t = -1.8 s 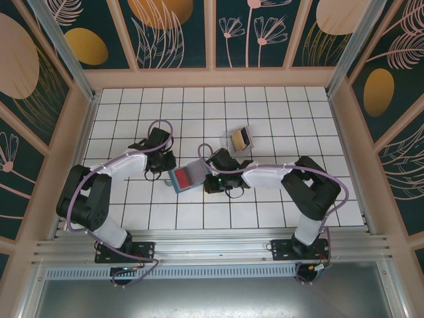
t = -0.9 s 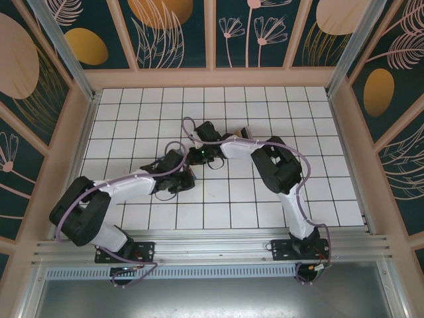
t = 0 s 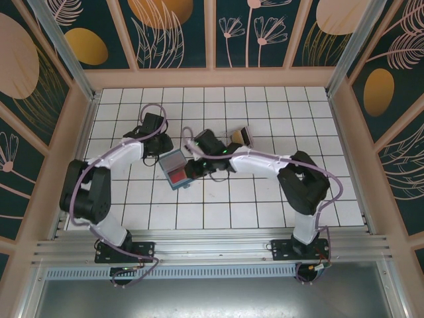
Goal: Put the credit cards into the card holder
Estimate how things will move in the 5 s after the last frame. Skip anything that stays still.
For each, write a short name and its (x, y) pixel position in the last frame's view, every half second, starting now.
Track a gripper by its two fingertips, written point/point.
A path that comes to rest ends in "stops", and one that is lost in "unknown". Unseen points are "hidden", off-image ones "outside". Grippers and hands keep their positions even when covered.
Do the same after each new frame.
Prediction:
blue card holder: (176, 170) (174, 170) (178, 169) (182, 167) stops
robot's left gripper: (163, 147)/(169, 145) (160, 156)/(166, 154) (164, 174)/(170, 172) (169, 146)/(177, 143) (209, 137)/(217, 135) (222, 142)/(230, 140) (222, 148)/(230, 146) stops
robot's right gripper: (187, 174)/(188, 173) (177, 191)/(177, 190) (200, 175)/(200, 175) (227, 137)/(234, 137) (248, 134)/(259, 134) (246, 135)/(257, 135) (245, 136)/(256, 137) (247, 135)/(258, 135) (248, 134)/(257, 134) (249, 132)/(256, 132) (251, 131)/(253, 132)

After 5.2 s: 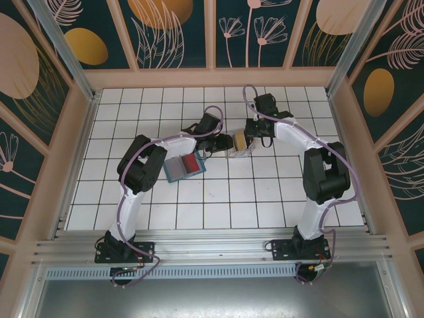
black credit card: (248, 138) (247, 130) (226, 134) (199, 154) (190, 164) (186, 165) (183, 165) (179, 166) (177, 168) (174, 170) (172, 170)
robot's left gripper: (223, 147)/(231, 145) (221, 148)/(229, 146) (200, 143)/(209, 140) (160, 174)/(168, 170) (157, 178)/(164, 175) (157, 178)/(163, 176) (157, 178)/(163, 176) (158, 178)/(162, 176) (159, 177)/(162, 176) stops
robot's right gripper: (251, 130)/(252, 130) (250, 125)/(250, 125) (229, 131)/(229, 131) (199, 152)/(199, 152) (192, 159)/(192, 159) (188, 159)/(188, 159) (185, 160)/(186, 160) (184, 160)/(184, 160) (181, 161)/(182, 161) (179, 166)/(179, 166) (178, 166)/(178, 166)

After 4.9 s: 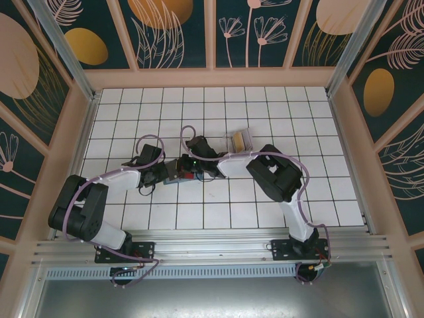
blue card holder: (182, 170) (182, 169) (184, 171) (184, 171) (184, 171) (183, 171) (185, 169) (195, 168) (205, 167) stops
robot's left gripper: (162, 176)/(162, 175) (162, 176)/(162, 175) (162, 175)/(162, 175) (162, 175)/(162, 175) (162, 175)/(162, 175) (162, 175)/(163, 175) (168, 172)/(168, 171) (190, 170)/(191, 170) (165, 173)/(168, 172) (166, 170)/(169, 168) (182, 151)/(185, 150)
robot's right gripper: (178, 166)/(178, 166) (176, 167)/(176, 167) (179, 167)/(186, 167) (204, 155)/(213, 155) (200, 165)/(208, 164) (202, 163)/(204, 163) (192, 155)/(194, 155) (193, 154)/(194, 154) (189, 162)/(191, 162) (178, 164)/(186, 163) (203, 145)/(211, 146)

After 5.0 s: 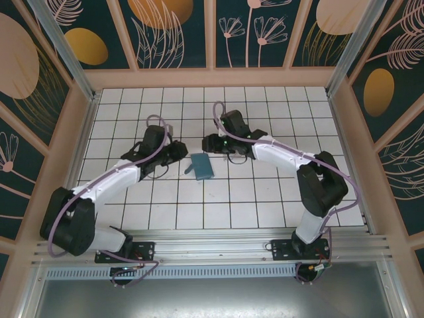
blue card holder: (202, 166) (203, 166) (204, 166) (206, 162) (212, 159) (208, 165) (202, 173) (206, 174) stops
robot's left gripper: (183, 151)/(186, 150) (195, 161)/(197, 160) (194, 168)/(195, 168) (192, 168)/(195, 167) (177, 164)/(183, 162) (173, 171)/(179, 168) (176, 171)/(182, 168) (187, 166)/(192, 164) (193, 169)/(197, 167) stops
robot's right gripper: (203, 146)/(211, 147) (207, 160)/(216, 161) (205, 167)/(214, 168) (201, 168)/(204, 168) (218, 157)/(221, 156) (217, 173)/(220, 171) (201, 170)/(210, 166) (224, 160)/(230, 160) (221, 164)/(225, 164) (221, 164)/(223, 164) (218, 164)/(218, 164)

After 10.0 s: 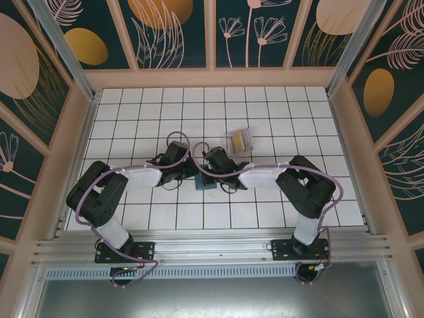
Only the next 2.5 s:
blue card holder: (205, 177) (205, 177) (203, 159) (202, 153) stops
robot's left gripper: (194, 169)/(197, 168) (192, 171)/(196, 169) (168, 156)/(179, 151) (150, 162)/(165, 153) (111, 164)/(130, 148) (97, 166)/(119, 151)
robot's right gripper: (205, 175)/(205, 174) (205, 175)/(205, 174) (203, 154)/(204, 154) (195, 143)/(205, 141) (266, 105)/(291, 110) (309, 143)/(330, 156)

